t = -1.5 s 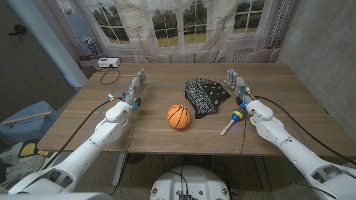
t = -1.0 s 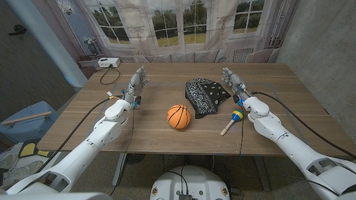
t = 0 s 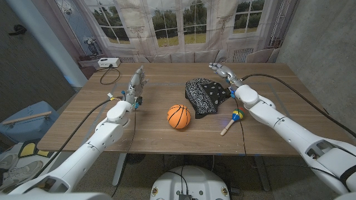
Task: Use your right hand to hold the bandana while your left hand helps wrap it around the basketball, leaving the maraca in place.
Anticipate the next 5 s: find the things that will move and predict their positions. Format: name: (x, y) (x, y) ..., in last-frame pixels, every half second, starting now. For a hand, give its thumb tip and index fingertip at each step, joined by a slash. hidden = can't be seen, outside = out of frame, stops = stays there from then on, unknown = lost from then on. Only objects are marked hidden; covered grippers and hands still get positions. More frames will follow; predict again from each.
black paisley bandana: (205, 96) (205, 96) (205, 96) (205, 96) (205, 96) (204, 97) (203, 97) (200, 94) (197, 84) (202, 77) (206, 73)
left robot hand: (147, 81)/(142, 66) (147, 81)/(141, 67) (146, 82)/(140, 68) (146, 82)/(139, 68) (145, 82)/(139, 68) (145, 82)/(139, 68) (145, 82)/(139, 67) (145, 81)/(140, 66) (147, 81)/(142, 66) (151, 77)/(152, 67) (160, 70)/(164, 67)
right robot hand: (214, 71)/(209, 65) (208, 73)/(205, 66) (202, 74)/(201, 68) (195, 76)/(196, 69) (196, 79)/(196, 73) (196, 82)/(195, 77) (196, 81)/(194, 78) (197, 74)/(195, 71) (202, 64)/(200, 60) (210, 56)/(207, 52) (213, 51)/(210, 47)

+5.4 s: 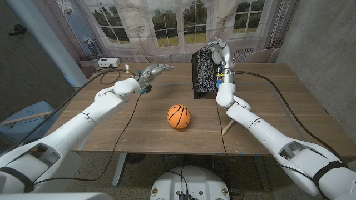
black paisley bandana: (206, 71) (203, 72) (201, 72) (200, 72) (200, 72) (200, 72) (199, 76) (194, 75) (187, 71) (185, 69) (181, 62)
left robot hand: (169, 69)/(174, 67) (180, 68)/(185, 68) (181, 67)/(186, 66) (185, 66)/(186, 64) (189, 67)/(185, 62) (189, 66)/(185, 60) (186, 62)/(183, 56) (185, 53)/(182, 47) (183, 41)/(182, 37) (180, 37)/(182, 34) (185, 29)/(187, 25)
right robot hand: (212, 48)/(209, 44) (210, 46)/(206, 42) (208, 46)/(204, 42) (207, 46)/(202, 42) (206, 46)/(202, 42) (208, 47)/(204, 43) (211, 51)/(211, 42) (212, 52)/(217, 43) (214, 53)/(220, 46) (216, 54)/(221, 47) (217, 55)/(222, 49)

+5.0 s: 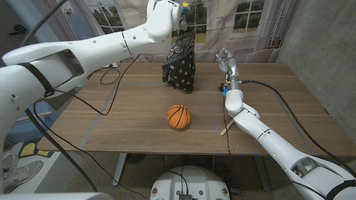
black paisley bandana: (181, 62) (192, 52) (189, 46) (178, 43) (167, 40) (172, 44) (179, 51) (184, 57) (187, 62) (191, 65) (193, 65)
left robot hand: (185, 29)/(187, 25) outside outside outside outside outside outside (178, 4)/(181, 1) (184, 11)/(187, 7) (195, 18)/(196, 16) (203, 16)/(204, 12)
right robot hand: (217, 55)/(222, 49) (217, 57)/(220, 51) (217, 57)/(219, 52) (216, 56)/(219, 52) (216, 56)/(219, 53) (213, 58)/(213, 49) (213, 55)/(213, 44) (211, 46)/(213, 39) (209, 44)/(213, 37) (208, 44)/(212, 38) (208, 45)/(212, 40)

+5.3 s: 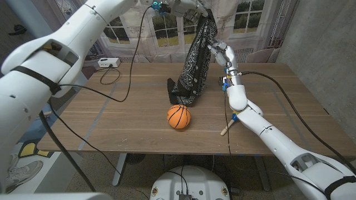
black paisley bandana: (195, 64) (198, 66) (201, 67) (204, 69) (207, 72) (210, 75) (212, 73) stops
left robot hand: (207, 15)/(209, 10) (210, 16)/(210, 12) (212, 17)/(210, 14) (206, 23)/(206, 18) (194, 32)/(198, 25) (183, 41)/(190, 32) (180, 58)/(186, 54) (188, 66)/(193, 62) (196, 74)/(200, 70) (201, 78)/(204, 74) (204, 74)/(207, 70)
right robot hand: (209, 46)/(212, 41) (213, 45)/(216, 40) (218, 44)/(219, 40) (223, 42)/(222, 38) (227, 40)/(226, 35) (231, 37)/(230, 32) (233, 33)/(233, 29) (233, 31)/(233, 27) stops

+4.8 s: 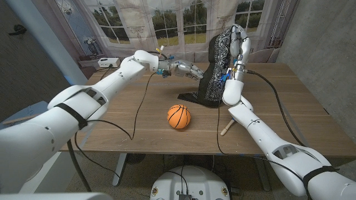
black paisley bandana: (215, 74) (214, 77) (214, 74) (214, 75) (210, 73) (206, 74) (202, 77) (198, 80) (195, 91) (194, 104) (194, 108)
left robot hand: (202, 77)/(204, 73) (207, 70)/(211, 64) (210, 60)/(214, 52) (207, 48)/(214, 40) (193, 32)/(196, 23) (188, 24)/(190, 15) (191, 20)/(192, 13) (193, 17)/(193, 10) (199, 39)/(199, 33) (205, 67)/(205, 62) (205, 72)/(207, 68)
right robot hand: (234, 30)/(233, 26) (236, 30)/(235, 26) (240, 30)/(240, 26) (243, 29)/(243, 24) (243, 30)/(243, 25) (242, 35)/(241, 30) (239, 42)/(237, 37) (236, 50)/(234, 44) (225, 68)/(223, 60) (212, 90)/(210, 77) (212, 91)/(210, 79)

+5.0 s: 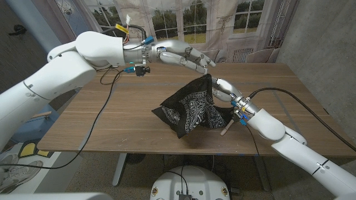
black paisley bandana: (194, 108) (190, 135) (192, 138) (191, 139) (191, 139) (191, 139) (191, 139) (191, 140) (190, 142) (190, 142) (186, 139)
left robot hand: (205, 72)/(207, 68) (204, 66)/(213, 60) (200, 58)/(209, 54) (198, 54)/(206, 51) (196, 48)/(204, 42) (191, 34)/(193, 24) (184, 29)/(185, 19) (179, 25)/(180, 14) (180, 25)/(181, 14) (180, 26)/(182, 14) (176, 27)/(180, 16)
right robot hand: (212, 91)/(210, 79) (200, 83)/(197, 73) (195, 88)/(194, 79) (192, 99)/(191, 84) (189, 109)/(187, 90) (186, 116)/(182, 94) (182, 123)/(175, 100) (179, 128)/(169, 107) (178, 130)/(167, 110) (178, 128)/(170, 109) (176, 121)/(172, 104)

